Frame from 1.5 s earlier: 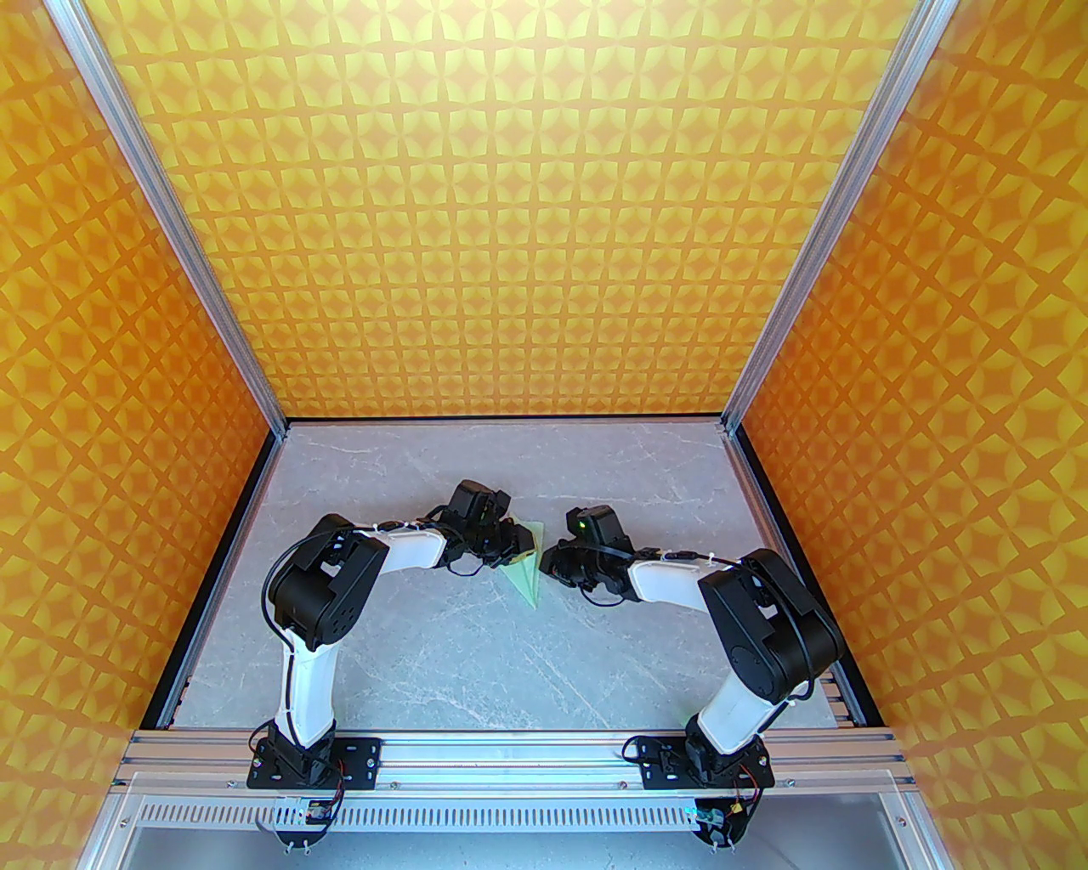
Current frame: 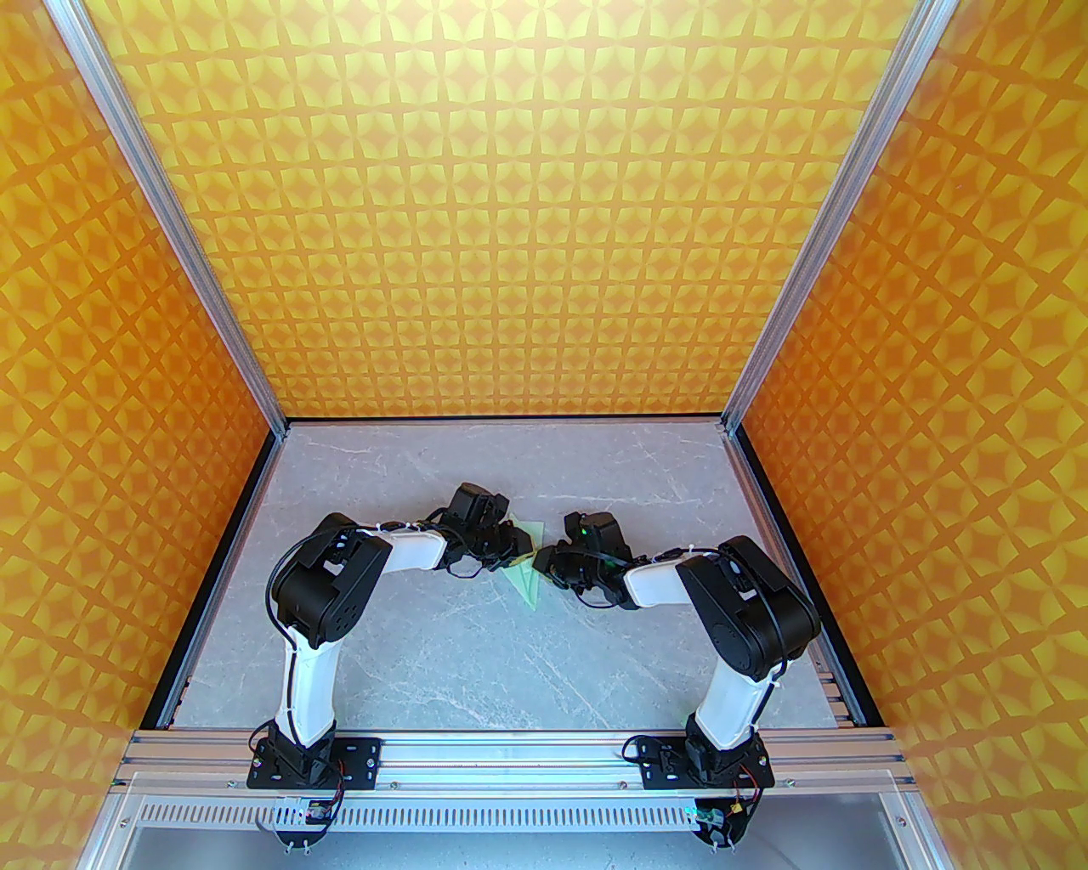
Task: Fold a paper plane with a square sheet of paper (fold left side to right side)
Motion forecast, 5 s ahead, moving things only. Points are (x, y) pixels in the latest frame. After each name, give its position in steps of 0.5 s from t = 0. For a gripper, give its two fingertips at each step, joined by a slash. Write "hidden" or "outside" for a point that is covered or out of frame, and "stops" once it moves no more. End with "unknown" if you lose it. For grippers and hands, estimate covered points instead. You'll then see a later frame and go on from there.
left gripper: (532, 551)/(529, 554) (529, 549)/(526, 552) (526, 547)/(523, 551) (520, 555)/(517, 558) (514, 564)/(510, 567) (510, 569)/(507, 573) (512, 568)/(508, 571) (512, 568)/(508, 571) (513, 564)/(510, 568) (521, 566)/(518, 569) (534, 580)/(530, 583)

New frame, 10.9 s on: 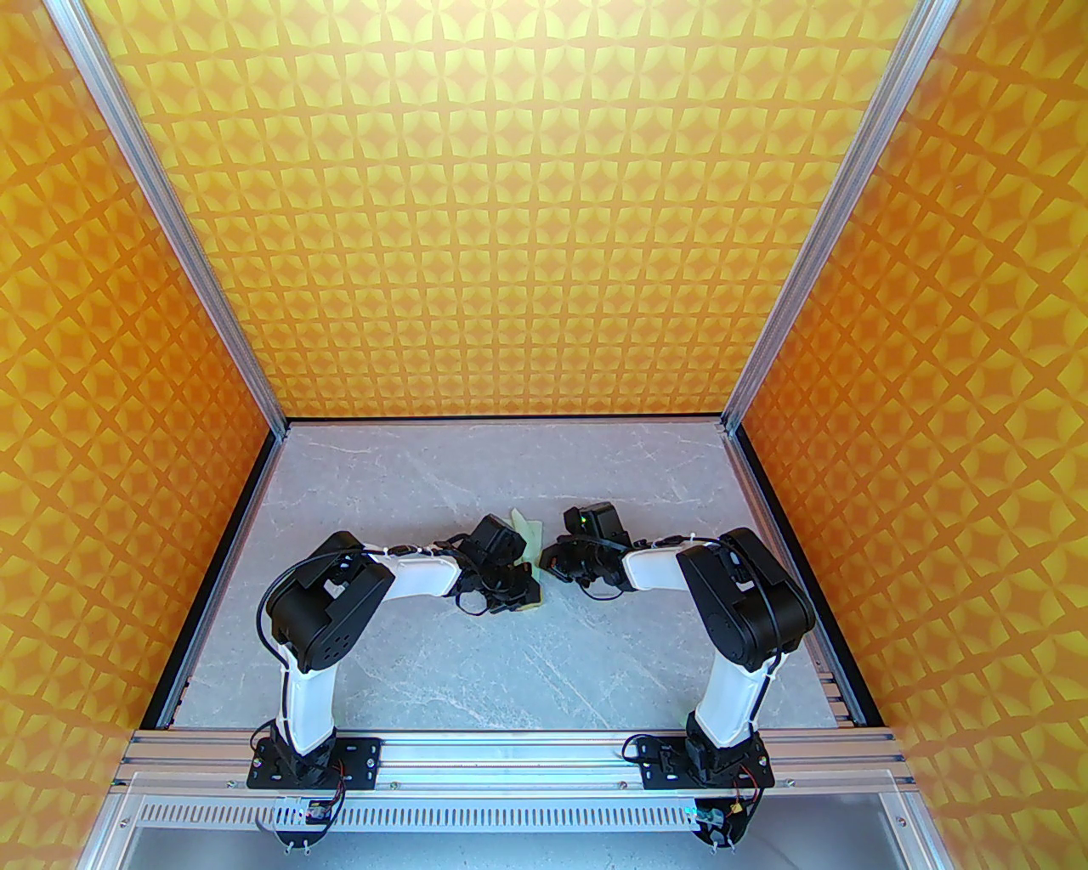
left gripper: (541, 602)/(537, 605) (541, 600)/(537, 603) (541, 590)/(537, 593) (538, 588)/(534, 591) (536, 581)/(532, 585) (531, 566)/(528, 569) stops

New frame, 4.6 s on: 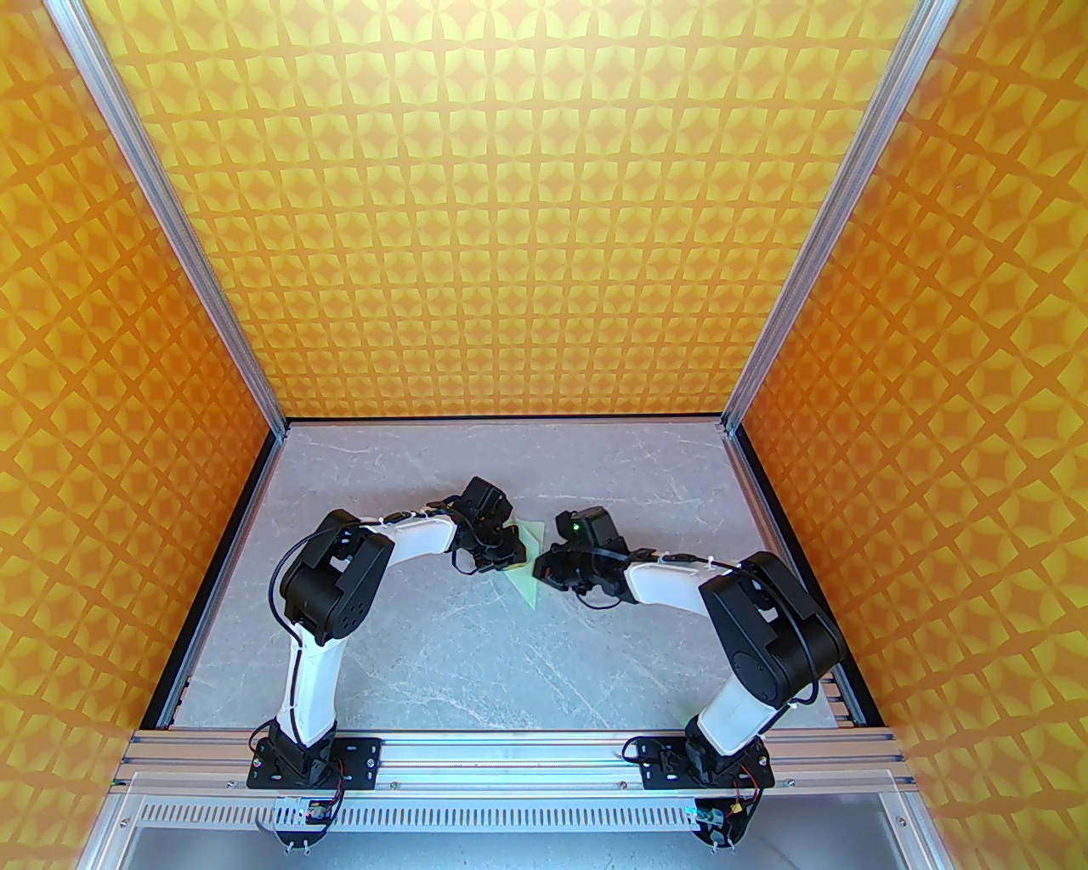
left gripper: (527, 561)/(524, 564) (527, 561)/(524, 564) (528, 559)/(525, 562) (530, 555)/(526, 559) (531, 552)/(528, 555) (529, 547)/(526, 551) (524, 542)/(521, 546) (519, 537)/(515, 541) (518, 535)/(515, 539) stops

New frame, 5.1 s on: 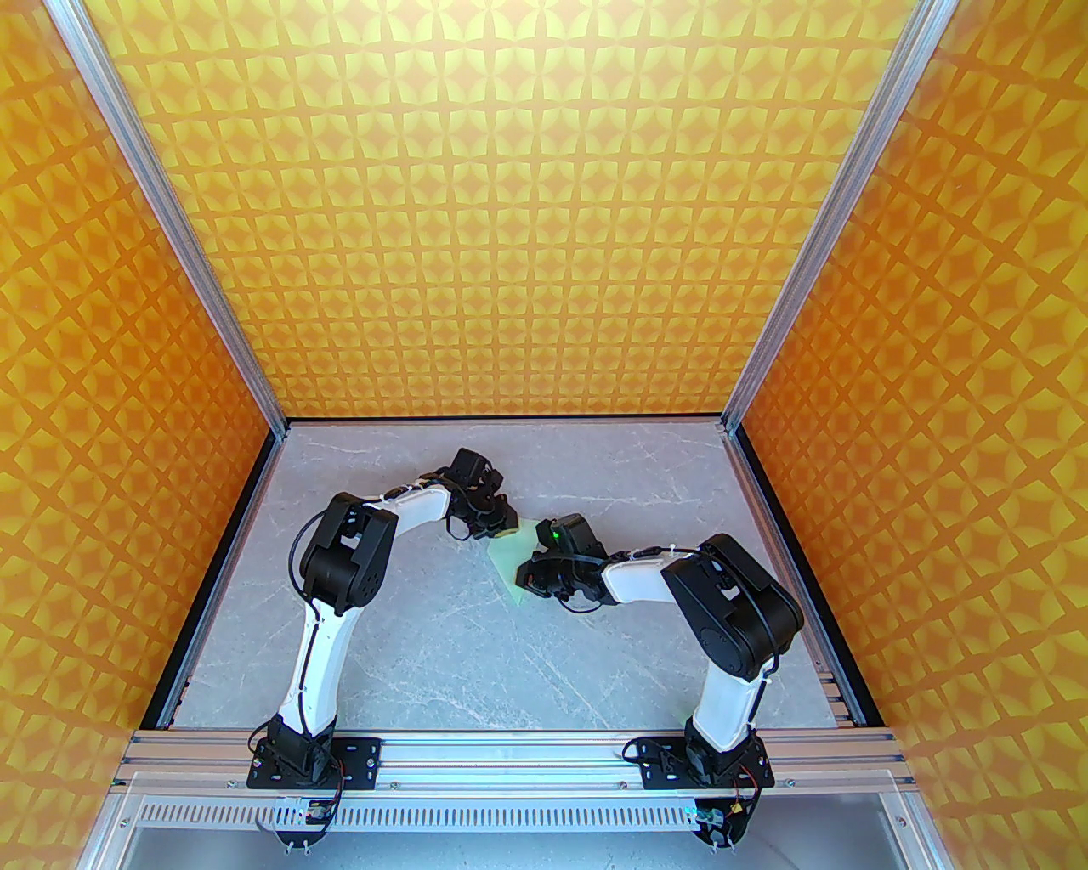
left gripper: (519, 527)/(515, 530) (515, 516)/(512, 519) (509, 502)/(506, 505) (502, 501)/(499, 505) (494, 525)/(491, 532) (488, 546)/(486, 556) (501, 550)/(498, 560) (515, 555)/(510, 563) (520, 559)/(515, 567) (523, 566)/(519, 571) (500, 553)/(498, 558)
right gripper: (515, 583)/(519, 588) (515, 583)/(519, 588) (515, 583)/(519, 588) (516, 581)/(519, 586) (518, 577)/(522, 582) (520, 572)/(524, 577) (523, 569)/(526, 575) (525, 567)/(528, 572) (527, 567)/(530, 572) (532, 566)/(535, 573) (544, 537)/(556, 547)

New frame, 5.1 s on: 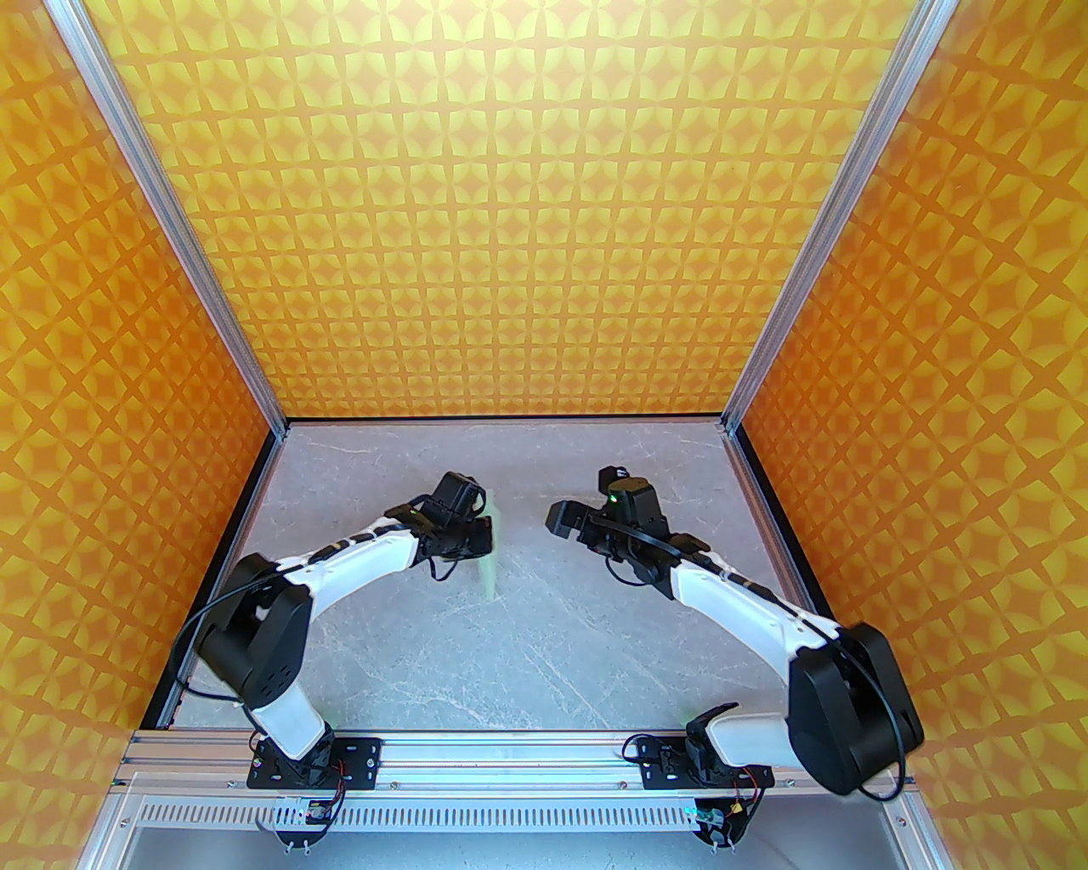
light green folded paper: (488, 547) (483, 563) (485, 570) (489, 569) (488, 569) (486, 571) (485, 571) (484, 571) (490, 570) (496, 570) (501, 572)
left gripper: (491, 547)/(490, 552) (502, 569)/(499, 573) (528, 578)/(521, 582) (498, 581)/(491, 588) (471, 584)/(467, 591) (474, 585)/(471, 591) (472, 585)/(468, 591) (472, 585)/(469, 591) (477, 583)/(473, 590) (486, 592)/(483, 599) (497, 604)/(494, 610)
right gripper: (547, 527)/(563, 537) (583, 535)/(598, 544) (588, 545)/(603, 553) (553, 564)/(569, 572) (523, 578)/(540, 586) (506, 582)/(523, 591) (496, 580)/(510, 590) (485, 578)/(500, 588) (490, 580)/(498, 588) (494, 582)/(501, 588) (498, 583)/(504, 588)

